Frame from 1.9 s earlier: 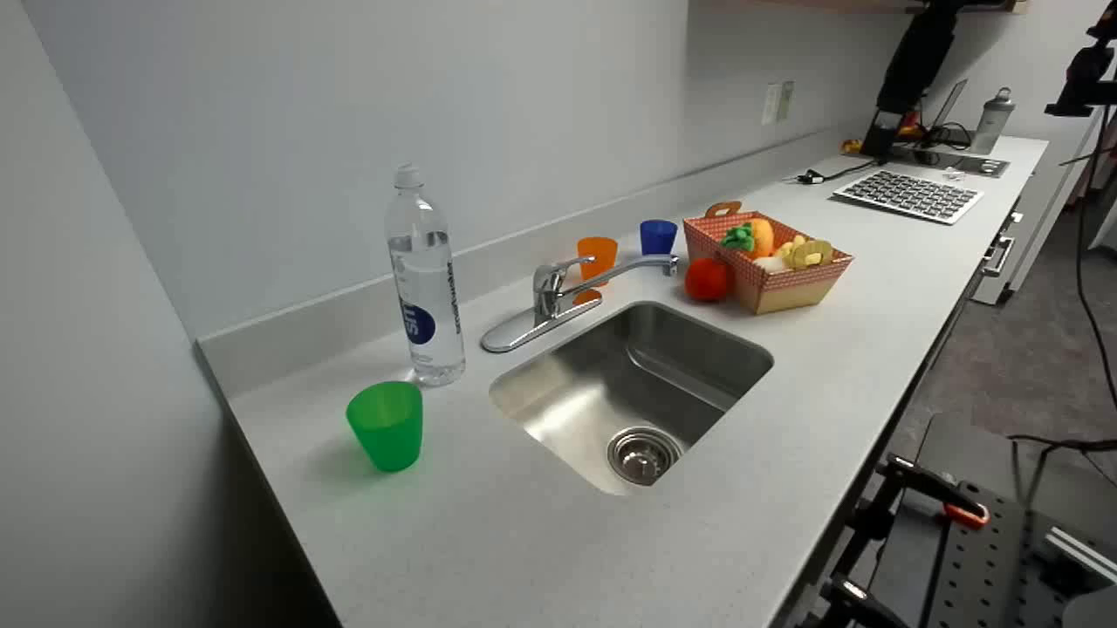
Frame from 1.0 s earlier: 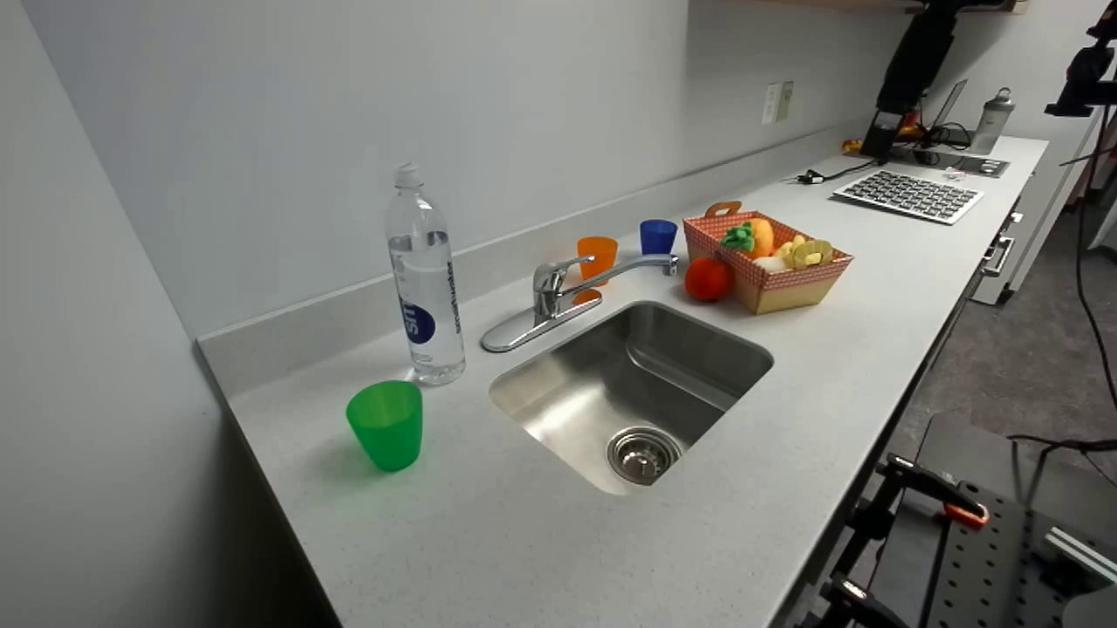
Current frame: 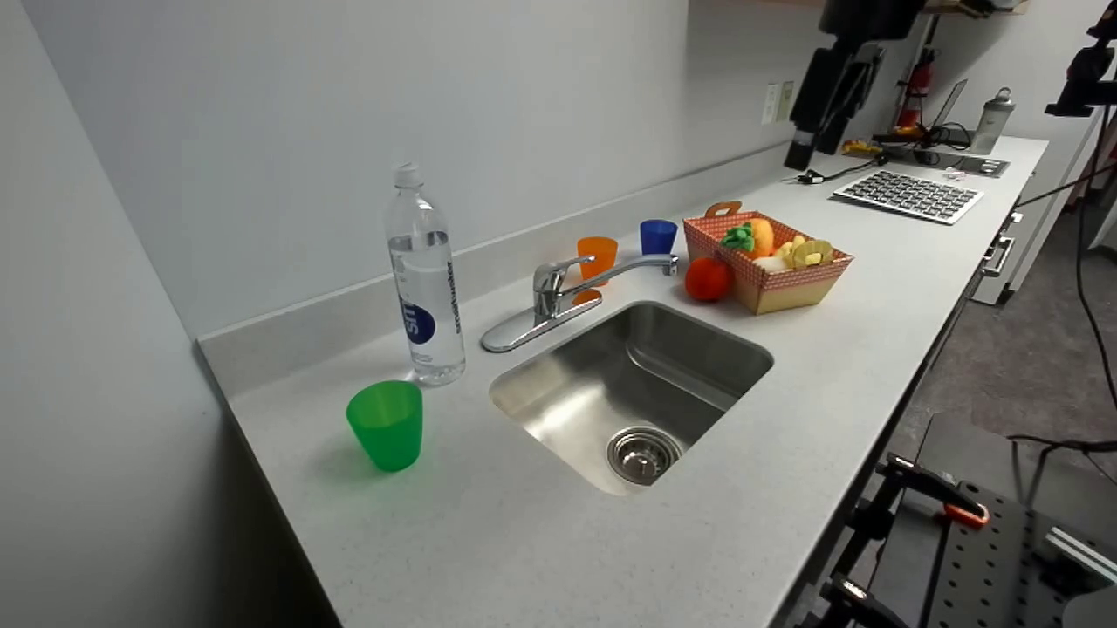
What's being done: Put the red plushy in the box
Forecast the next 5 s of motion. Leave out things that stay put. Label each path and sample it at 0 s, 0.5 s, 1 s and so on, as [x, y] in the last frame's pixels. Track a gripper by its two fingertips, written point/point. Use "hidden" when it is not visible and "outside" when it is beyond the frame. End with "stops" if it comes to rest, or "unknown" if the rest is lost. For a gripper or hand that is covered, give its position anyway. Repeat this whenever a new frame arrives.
gripper: [825, 151]/[797, 167] [760, 183]/[722, 198] [732, 199]/[690, 214] [732, 198]/[690, 214] [730, 207]/[686, 222] [712, 226]/[666, 241] [713, 240]/[670, 258] [717, 257]/[676, 276] [708, 259]/[685, 270] [688, 244]/[688, 244] [687, 216]/[680, 218]

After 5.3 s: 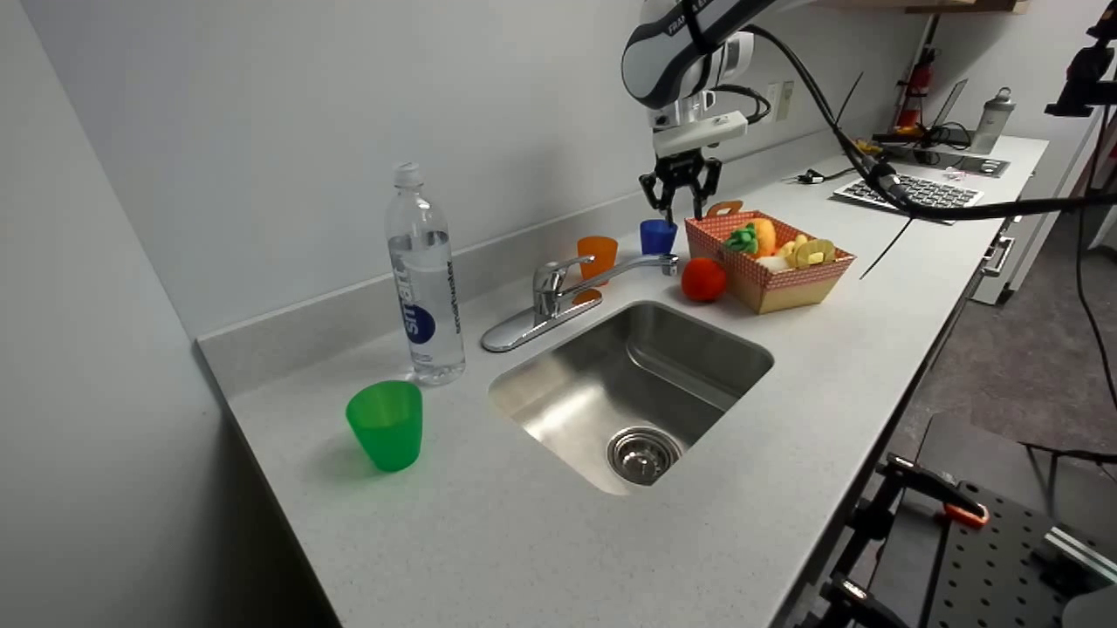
red plush tomato: [703, 279] [703, 279] [703, 279] [703, 279] [703, 279] [703, 279] [702, 280] [696, 265] [688, 239] [679, 213] [704, 202]
gripper: [699, 219]/[673, 226] [721, 233]/[676, 248] [740, 242]/[696, 264] [728, 248]/[686, 267] [729, 245]/[686, 265] [724, 249]/[682, 267] [722, 260]/[681, 279] [712, 268]/[693, 276] [689, 248]/[681, 250] [681, 206]/[673, 208] [714, 185]/[705, 185]

